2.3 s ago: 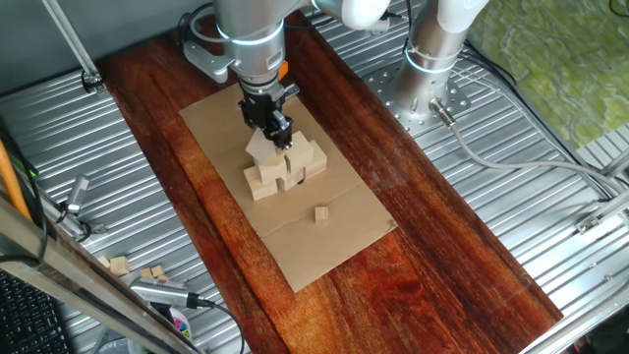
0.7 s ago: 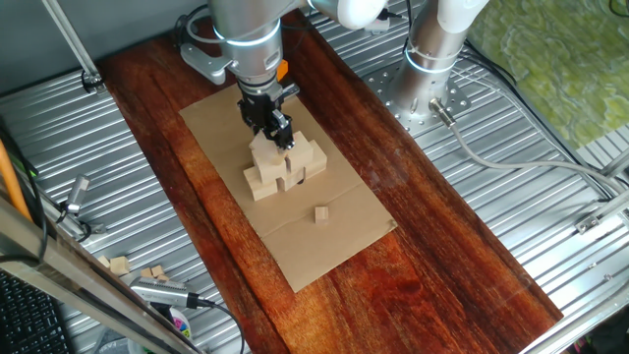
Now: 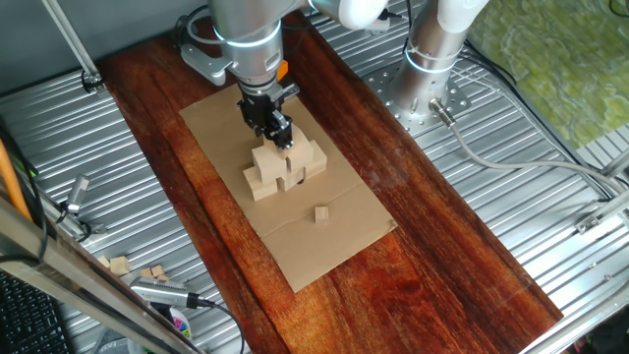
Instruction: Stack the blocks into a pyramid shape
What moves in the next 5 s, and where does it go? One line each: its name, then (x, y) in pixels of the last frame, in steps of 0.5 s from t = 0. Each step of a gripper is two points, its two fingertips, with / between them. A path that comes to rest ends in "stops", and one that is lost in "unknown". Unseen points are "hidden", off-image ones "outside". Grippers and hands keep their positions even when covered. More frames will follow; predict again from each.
gripper: (280, 149)/(261, 135) (280, 150)/(261, 136) (280, 150)/(260, 136) (270, 145)/(251, 132) (258, 133)/(255, 131) (256, 127)/(256, 127) (263, 124)/(263, 124) (268, 124)/(268, 124) (271, 123)/(271, 123) stops

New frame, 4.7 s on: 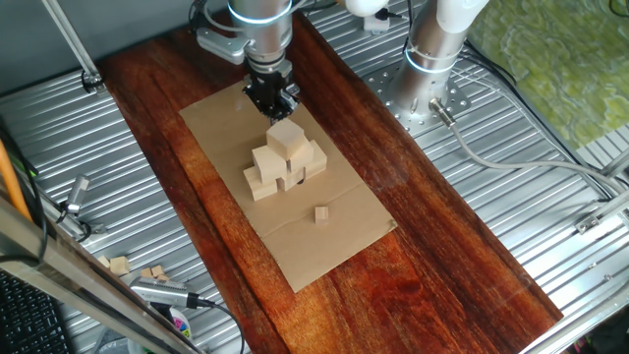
gripper: (274, 123)/(274, 123) (274, 124)/(274, 124) (268, 118)/(268, 118) (278, 109)/(278, 109) (298, 109)/(298, 109) (298, 118)/(298, 118) (296, 125)/(296, 125) (292, 127)/(292, 127) (291, 125)/(291, 125) (296, 114)/(296, 114) (296, 106)/(296, 106)

